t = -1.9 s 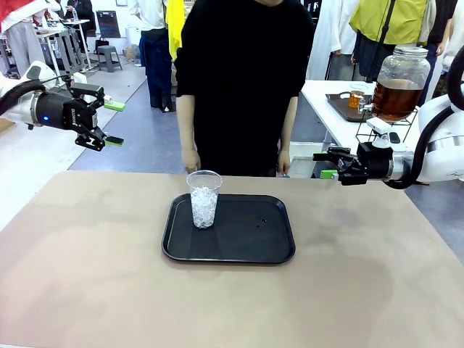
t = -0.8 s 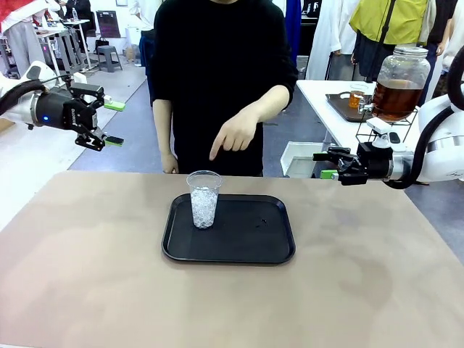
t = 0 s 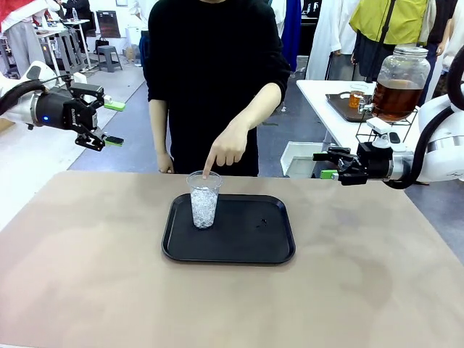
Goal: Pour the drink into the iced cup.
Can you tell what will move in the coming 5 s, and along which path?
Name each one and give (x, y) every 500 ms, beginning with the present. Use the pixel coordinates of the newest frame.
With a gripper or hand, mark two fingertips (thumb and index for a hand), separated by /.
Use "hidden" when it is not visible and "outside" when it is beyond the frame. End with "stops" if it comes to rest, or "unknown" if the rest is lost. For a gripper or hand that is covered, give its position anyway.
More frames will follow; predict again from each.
hand on the left: (173, 171)/(167, 175) (175, 171)/(170, 175) (181, 170)/(176, 174) (183, 170)/(178, 175) stops
robot's left gripper: (124, 110)/(123, 141) (124, 110)/(123, 141) (120, 120)/(123, 135) (120, 125)/(123, 137) (121, 134)/(126, 135) (137, 153)/(139, 142) (141, 163)/(144, 152) (141, 165)/(144, 152) (148, 185)/(152, 166) (162, 200)/(165, 180) (165, 202)/(168, 182)

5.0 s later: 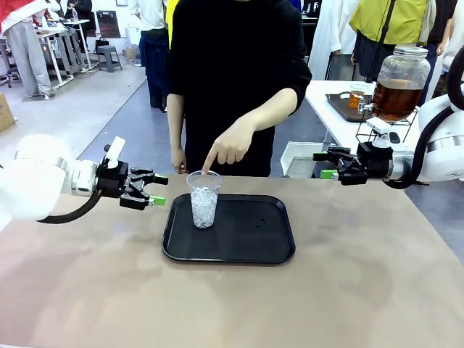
clear plastic cup with ice: (204, 199) (204, 199) (204, 199) (204, 199) (204, 199) (204, 199) (206, 199) (207, 201) (208, 199) (211, 191) (215, 174)
hand on the right: (218, 156)/(203, 174) (218, 157)/(203, 175) (220, 158)/(205, 175) (243, 156)/(234, 166) (268, 157)/(266, 162) (273, 171)/(276, 176) (275, 172)/(278, 178) stops
robot's left gripper: (165, 202)/(168, 182) (170, 205)/(174, 185) (178, 208)/(181, 188) (184, 208)/(188, 188) (188, 208)/(191, 189) (193, 209)/(198, 190) (201, 210)/(205, 193) (208, 213)/(213, 196) (213, 213)/(216, 196) (215, 210)/(217, 194) (221, 180)/(223, 162)

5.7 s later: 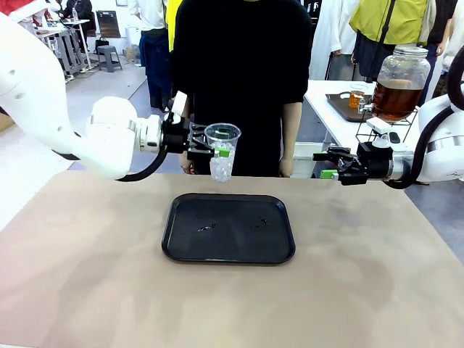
clear plastic cup with ice: (222, 152) (219, 146) (217, 141) (216, 139) stops
hand on the left: (193, 170)/(188, 175) (192, 170)/(188, 175) (192, 170)/(187, 175) (188, 170)/(184, 175) (182, 170)/(178, 174) (179, 170)/(175, 174) stops
hand on the right: (280, 173)/(283, 178) (268, 161)/(266, 164) (257, 150)/(250, 151) (245, 136)/(231, 136) (232, 122)/(211, 120) (226, 116)/(203, 114) stops
robot's left gripper: (229, 154)/(228, 138) (224, 135)/(220, 124) (224, 136)/(221, 126) (224, 136)/(221, 125) (224, 136)/(221, 125) (224, 135)/(221, 125) (224, 135)/(221, 125) (224, 135)/(221, 125) (224, 135)/(221, 125) (224, 135)/(221, 125) (218, 137)/(215, 126)

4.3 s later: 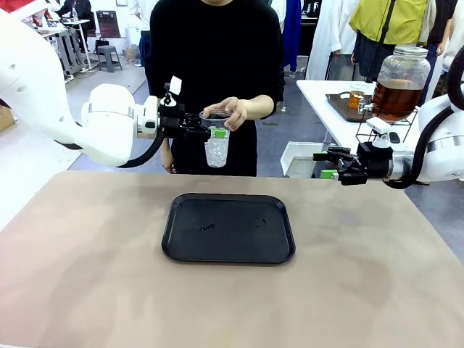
clear plastic cup with ice: (216, 138) (215, 136) (218, 138) (222, 139) (225, 137) (261, 129) (294, 120) (320, 112) (339, 125) (346, 124) (352, 123)
hand on the left: (175, 170)/(172, 174) (175, 170)/(172, 174) (175, 170)/(172, 174) (175, 170)/(172, 175) (177, 170)/(173, 175) (241, 145)/(243, 150) (299, 116)/(307, 122) (328, 103)/(334, 107) (356, 96)/(361, 102) (362, 92)/(366, 97) (368, 87)/(371, 93)
hand on the right: (225, 116)/(203, 114) (223, 115)/(202, 112) (227, 115)/(205, 115) (231, 117)/(209, 116) (236, 115)/(213, 114) (274, 112)/(250, 108) (307, 107)/(283, 102) (321, 106)/(312, 100) (341, 117)/(341, 109) (347, 117)/(350, 108) (351, 117)/(357, 108)
robot's left gripper: (224, 135)/(221, 125) (222, 136)/(219, 124) (205, 143)/(205, 131) (172, 163)/(174, 148) (169, 166)/(171, 150) stops

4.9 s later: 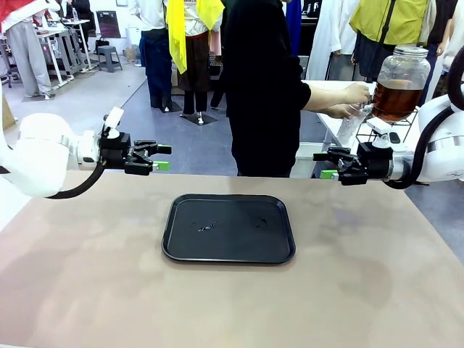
clear plastic cup with ice: (352, 123) (352, 123) (352, 123) (352, 123) (352, 123) (352, 123) (352, 123) (351, 123) (350, 123) (348, 119) (344, 109)
hand on the left: (367, 88)/(370, 94) (371, 83)/(374, 88) (372, 86)/(375, 92) (373, 88)/(376, 94) (372, 88)/(375, 94) (372, 88)/(375, 94) (371, 88)/(374, 94) (368, 89)/(371, 95) (365, 90)/(368, 96) (356, 101)/(358, 108) (339, 126)/(338, 136)
hand on the right: (351, 117)/(357, 108) (352, 117)/(359, 108) (351, 117)/(358, 109) (351, 117)/(358, 110) (351, 117)/(358, 110) (350, 117)/(358, 110) (350, 117)/(357, 110) (349, 117)/(356, 110) (347, 116)/(356, 110) (344, 113)/(354, 106) (339, 105)/(351, 99)

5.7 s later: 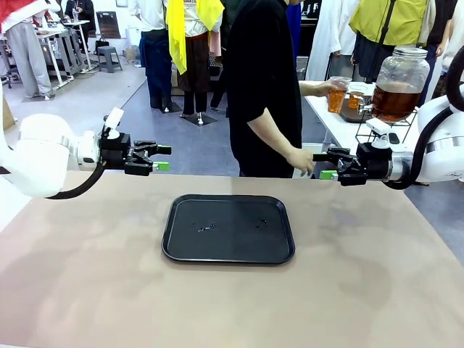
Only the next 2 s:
clear plastic cup with ice: (337, 95) (357, 98) (367, 101) stops
hand on the left: (314, 161)/(310, 175) (296, 170)/(292, 180) (276, 175)/(271, 183) (265, 178)/(259, 185) (262, 178)/(255, 186)
hand on the right: (331, 94)/(346, 88) (350, 97)/(364, 91) (360, 100)/(373, 93) (343, 104)/(349, 95) outside

